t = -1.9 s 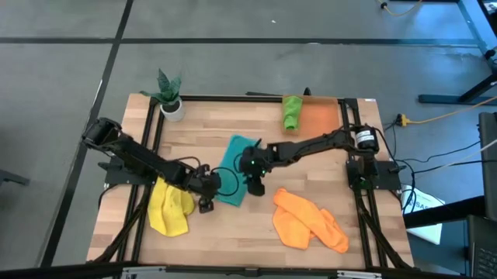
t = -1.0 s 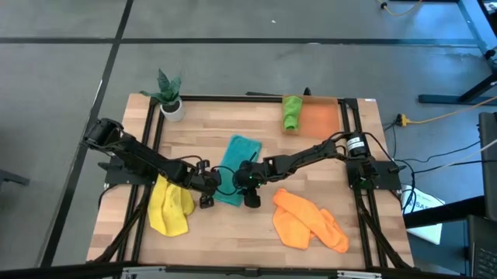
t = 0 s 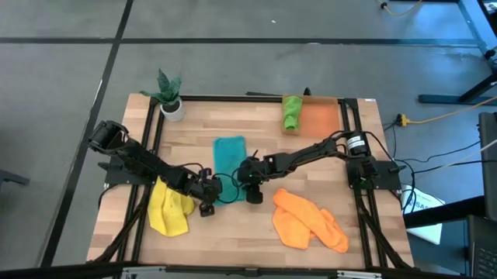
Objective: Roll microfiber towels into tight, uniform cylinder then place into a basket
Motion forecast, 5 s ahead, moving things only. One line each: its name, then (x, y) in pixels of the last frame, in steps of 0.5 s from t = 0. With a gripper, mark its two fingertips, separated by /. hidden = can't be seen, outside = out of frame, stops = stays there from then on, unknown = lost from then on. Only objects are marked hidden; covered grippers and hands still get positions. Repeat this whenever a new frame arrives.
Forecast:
robot's left gripper: (218, 194)/(219, 198) (214, 197)/(214, 201) (216, 203)/(215, 206) (217, 198)/(217, 203) (219, 200)/(218, 206) (220, 200)/(219, 205) (221, 200)/(220, 205) (220, 201)/(220, 203) (220, 204)/(220, 204) (219, 198)/(219, 198) (219, 190)/(219, 190)
robot's right gripper: (243, 189)/(243, 182) (248, 195)/(246, 187) (248, 200)/(246, 192) (247, 198)/(246, 190) (251, 200)/(249, 192) (251, 201)/(248, 194) (250, 201)/(247, 194) (248, 199)/(247, 197) (246, 200)/(246, 200) (249, 197)/(249, 197) (249, 183)/(249, 183)

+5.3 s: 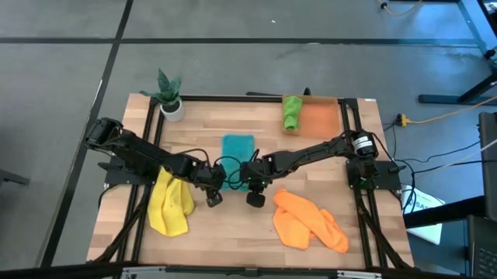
robot's left gripper: (219, 189)/(219, 189) (219, 184)/(219, 184) (221, 177)/(221, 177) (222, 175)/(222, 175) (223, 172)/(223, 174) (223, 167)/(224, 171) (220, 179)/(219, 183) (223, 180)/(222, 184) (224, 179)/(223, 183) (224, 180)/(224, 183) (223, 185)/(223, 185)
robot's right gripper: (251, 190)/(251, 190) (251, 185)/(251, 185) (252, 179)/(253, 179) (253, 178)/(253, 178) (252, 179)/(253, 177) (251, 177)/(254, 171) (249, 186)/(249, 179) (250, 186)/(250, 179) (250, 187)/(250, 179) (250, 186)/(250, 180) (250, 188)/(250, 188)

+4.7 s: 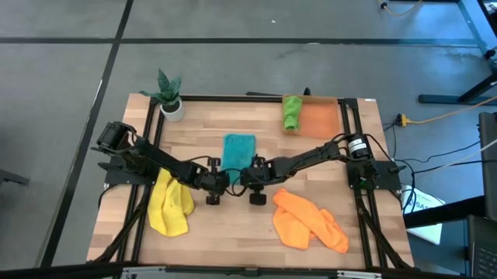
teal microfiber towel: (238, 159) (235, 166) (238, 163) (238, 153) (238, 149) stops
robot's left gripper: (224, 181)/(224, 182) (220, 191)/(220, 191) (222, 182)/(222, 182) (223, 170)/(223, 170) (224, 157)/(224, 157) (225, 158)/(225, 158) (225, 169)/(225, 169) (223, 173)/(223, 173) (224, 169)/(224, 169) (223, 175)/(223, 175) (222, 168)/(222, 168)
robot's right gripper: (250, 184)/(250, 183) (249, 188)/(249, 188) (252, 183)/(252, 183) (252, 168)/(252, 168) (253, 156)/(253, 156) (252, 157)/(252, 157) (253, 168)/(253, 168) stops

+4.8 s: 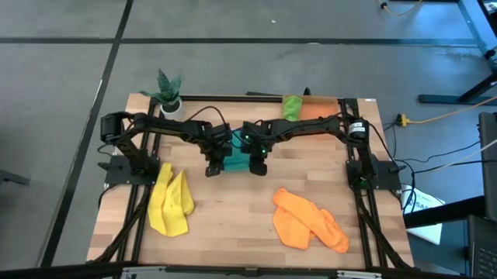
robot's left gripper: (222, 171)/(222, 171) (223, 164)/(223, 164) (222, 161)/(222, 161) (221, 158)/(223, 161) (220, 156)/(221, 160) (224, 163)/(225, 168) (225, 160)/(226, 164) (223, 160)/(224, 164) (223, 163)/(223, 167) (222, 171)/(222, 175) (222, 174)/(222, 177)
robot's right gripper: (251, 167)/(251, 167) (251, 167)/(251, 167) (250, 160)/(250, 160) (247, 161)/(248, 160) (247, 160)/(249, 155) (247, 160)/(250, 155) (250, 161)/(252, 156) (249, 164)/(251, 159) (247, 159)/(249, 154) (251, 177)/(250, 170) (250, 186)/(248, 179)

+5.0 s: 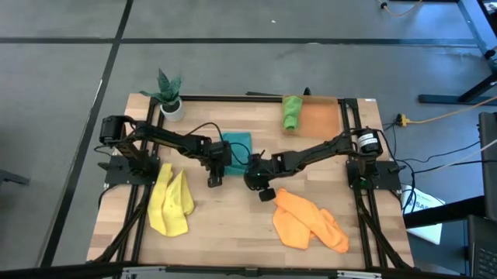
teal microfiber towel: (235, 153) (235, 153) (234, 153) (233, 154) (235, 154) (240, 153) (240, 154) (238, 160) (238, 164) (240, 166) (243, 168)
robot's left gripper: (222, 174)/(222, 177) (222, 174)/(222, 177) (222, 174)/(222, 178) (222, 176)/(222, 180) (222, 172)/(222, 176) (222, 166)/(223, 171) (221, 170)/(221, 170) (219, 182)/(219, 182) (220, 176)/(220, 176) (228, 168)/(228, 168) (227, 172)/(227, 172)
robot's right gripper: (250, 186)/(248, 179) (247, 177)/(246, 170) (248, 175)/(247, 169) (249, 174)/(248, 168) (248, 170)/(248, 169) (248, 175)/(248, 174) (248, 177)/(248, 177) (248, 183)/(248, 183) (247, 181)/(247, 181) (251, 179)/(251, 179) (251, 183)/(251, 183)

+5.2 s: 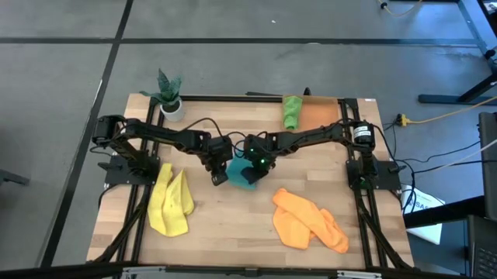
robot's left gripper: (224, 177)/(224, 177) (228, 169)/(228, 169) (233, 169)/(233, 169) (237, 167)/(237, 168) (237, 165)/(238, 169) (238, 165)/(239, 168) (236, 163)/(237, 167) (235, 162)/(236, 166) (230, 171)/(231, 175) (232, 174)/(233, 178) (232, 175)/(232, 179)
robot's right gripper: (250, 185)/(251, 185) (254, 176)/(255, 176) (257, 180)/(257, 180) (255, 182)/(257, 181) (254, 179)/(258, 177) (253, 167)/(257, 165) (249, 183)/(251, 179) (256, 194)/(258, 190) (260, 184)/(262, 181) (259, 176)/(261, 172) (258, 178)/(259, 173)

